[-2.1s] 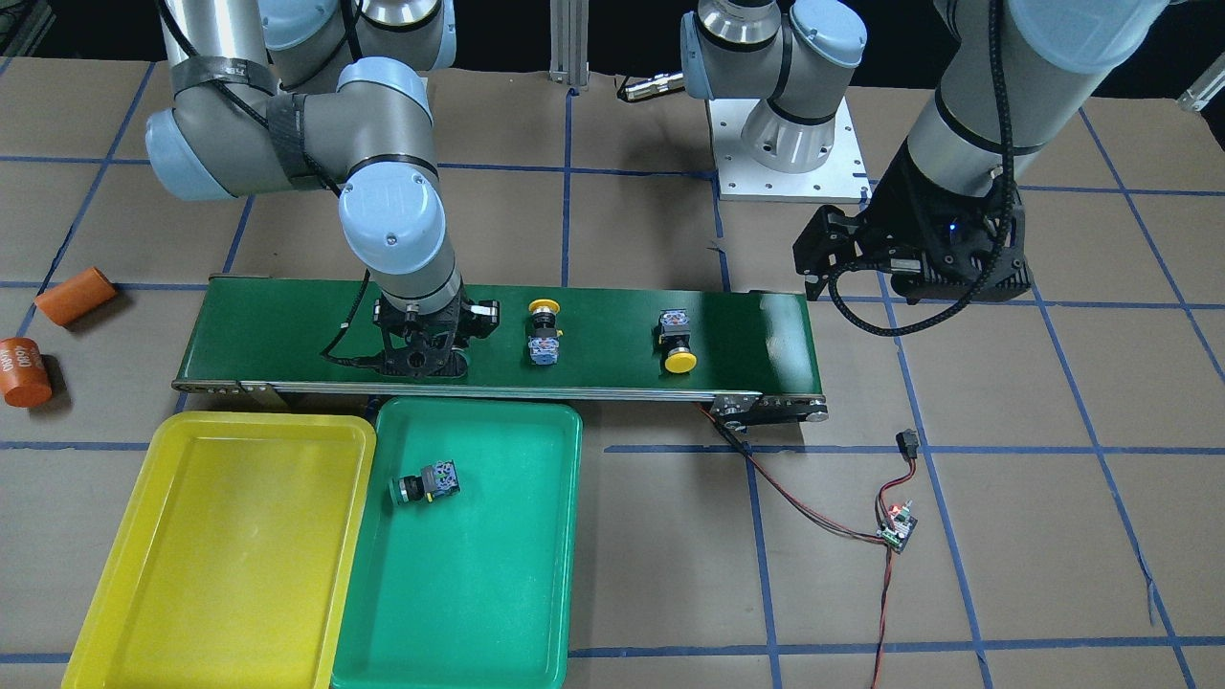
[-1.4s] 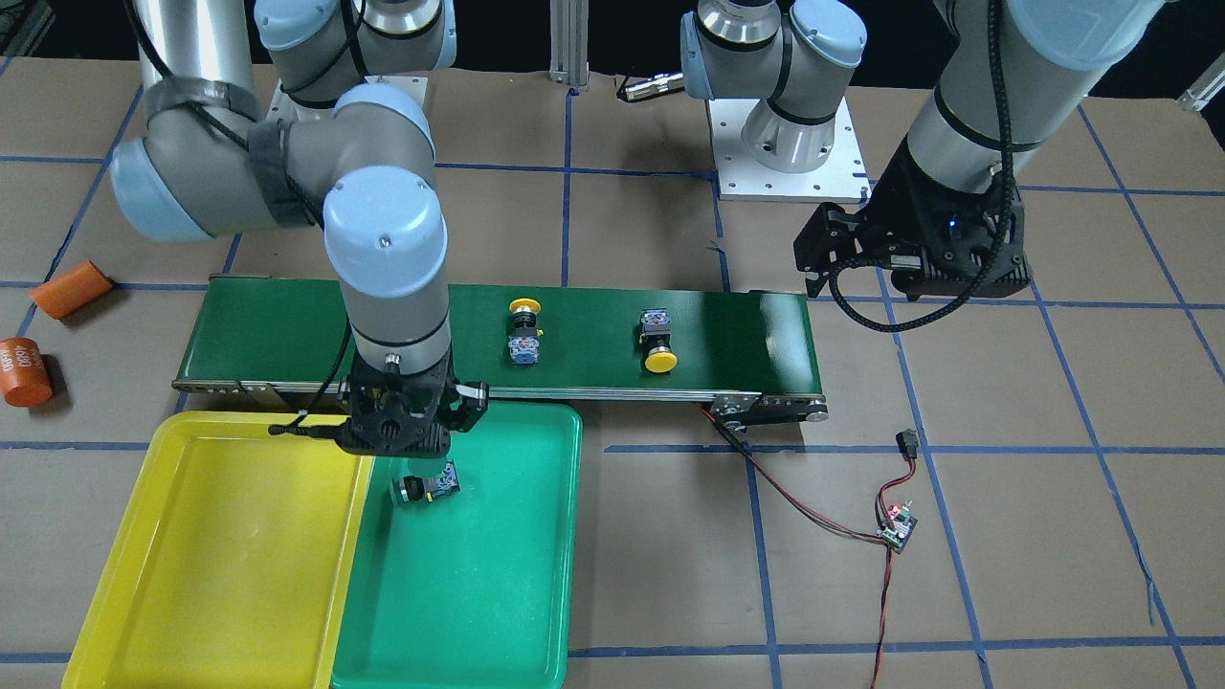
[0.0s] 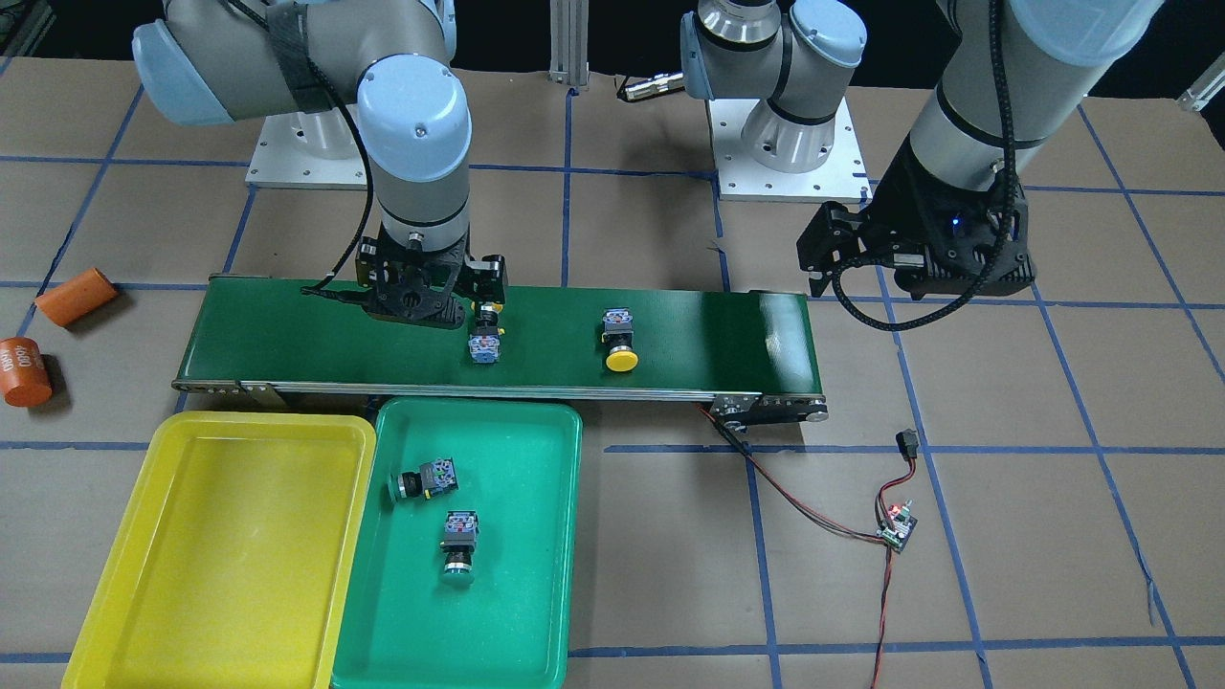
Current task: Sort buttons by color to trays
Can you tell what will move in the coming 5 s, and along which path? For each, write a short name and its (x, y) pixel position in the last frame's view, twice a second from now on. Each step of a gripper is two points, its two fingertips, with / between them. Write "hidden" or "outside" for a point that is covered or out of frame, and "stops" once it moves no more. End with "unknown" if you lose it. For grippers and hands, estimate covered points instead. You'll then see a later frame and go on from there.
yellow push button: (486, 331) (469, 336) (456, 337) (412, 352) (359, 371) (307, 389) (281, 417) (266, 446) stops
yellow push button: (618, 341) (606, 339) (591, 339) (577, 339) (564, 339) (551, 339) (536, 338) (521, 337) (508, 337) (494, 337) (479, 337)
robot's right gripper: (473, 310)/(397, 300) (499, 336)/(429, 328) (478, 350)/(420, 341) (452, 353)/(422, 347) (400, 352)/(369, 344) (321, 400)/(288, 393) (265, 440)/(219, 430) (288, 340)/(204, 324) (382, 291)/(302, 275) (466, 296)/(393, 285) (481, 310)/(412, 300)

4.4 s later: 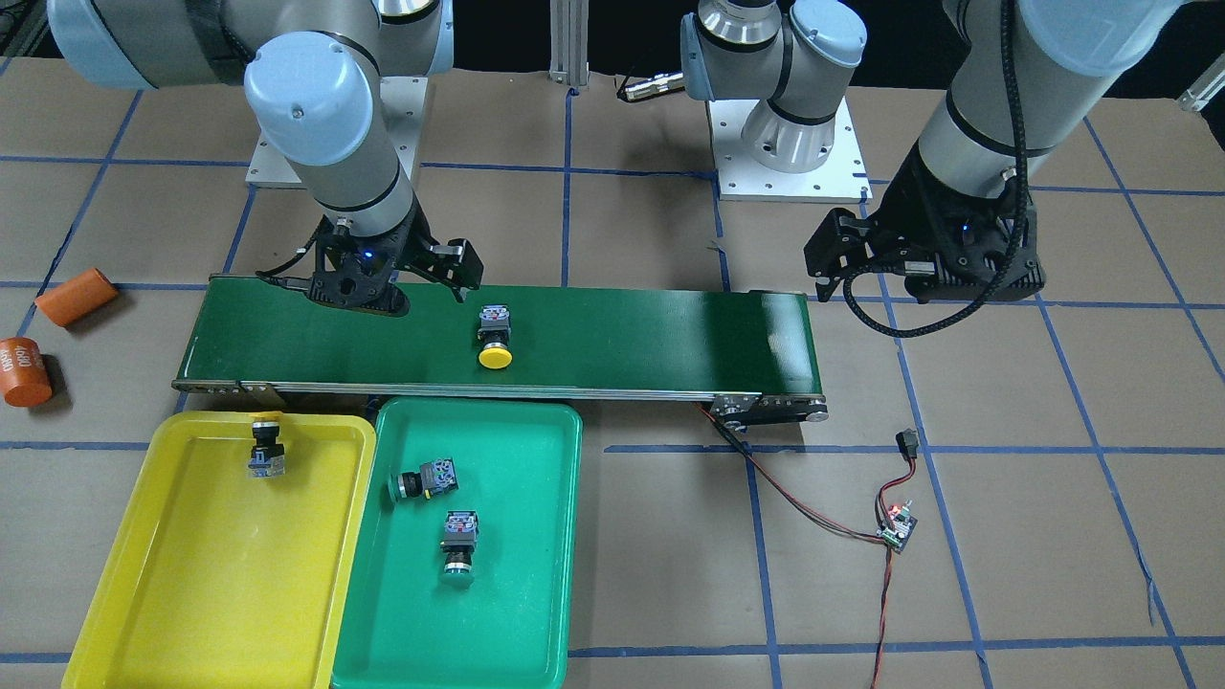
yellow push button: (496, 337) (481, 337) (467, 337) (452, 337) (393, 362) (333, 389) (330, 422) (327, 455) (324, 487) stops
robot's right gripper: (459, 295)/(385, 283) (480, 307)/(411, 296) (484, 324)/(418, 314) (469, 328)/(436, 322) (455, 336)/(425, 331) (360, 384)/(325, 379) (277, 437)/(237, 435) (287, 442)/(200, 439) (276, 332)/(181, 329) (324, 219)/(235, 213) (364, 203)/(273, 192)

